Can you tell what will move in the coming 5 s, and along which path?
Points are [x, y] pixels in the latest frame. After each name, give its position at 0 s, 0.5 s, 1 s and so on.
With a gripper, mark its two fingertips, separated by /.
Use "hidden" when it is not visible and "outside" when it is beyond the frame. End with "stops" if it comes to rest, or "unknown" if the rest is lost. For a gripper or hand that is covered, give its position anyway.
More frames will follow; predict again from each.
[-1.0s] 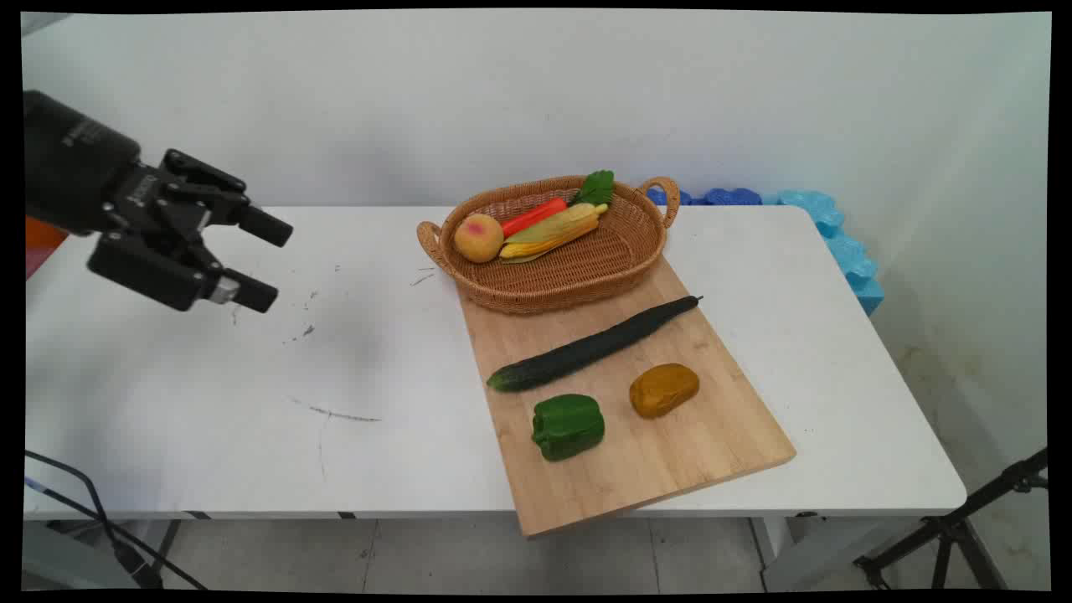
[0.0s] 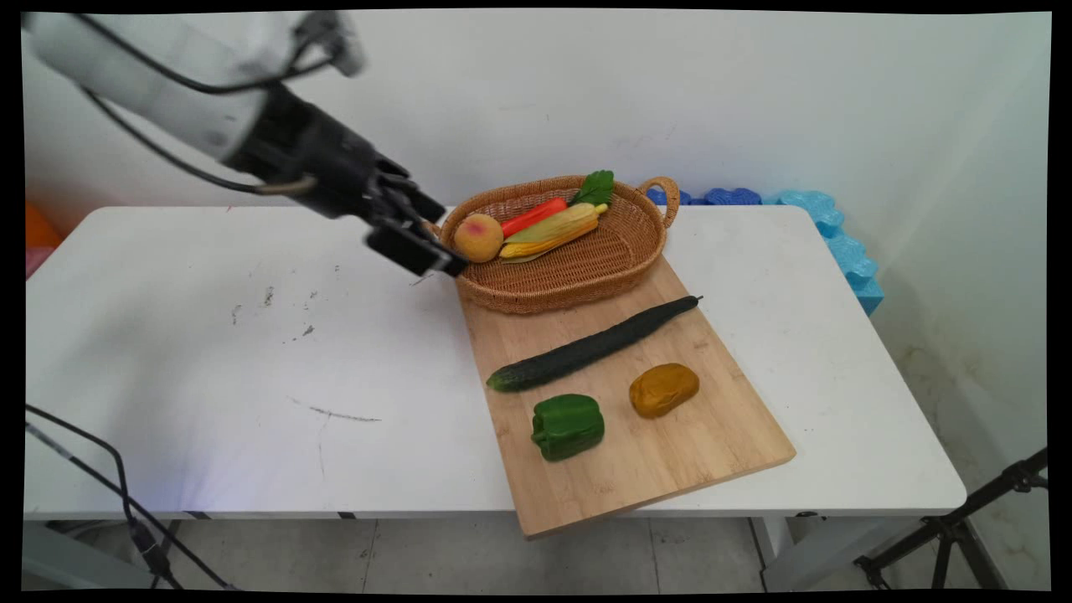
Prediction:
long dark green cucumber: [593, 347] [593, 347] [593, 347] [593, 347] [595, 346] [602, 331] [609, 286] [603, 227] [586, 195] [577, 197] [574, 213]
robot gripper: [461, 268]/[440, 214] [533, 317]/[505, 268] [567, 346]/[544, 307] [583, 363]/[566, 332] [588, 364]/[576, 341] [595, 348]/[583, 326] [599, 301]/[588, 280] [588, 239]/[580, 220] [568, 207]/[563, 189] [560, 209]/[555, 191] [562, 222]/[556, 205]

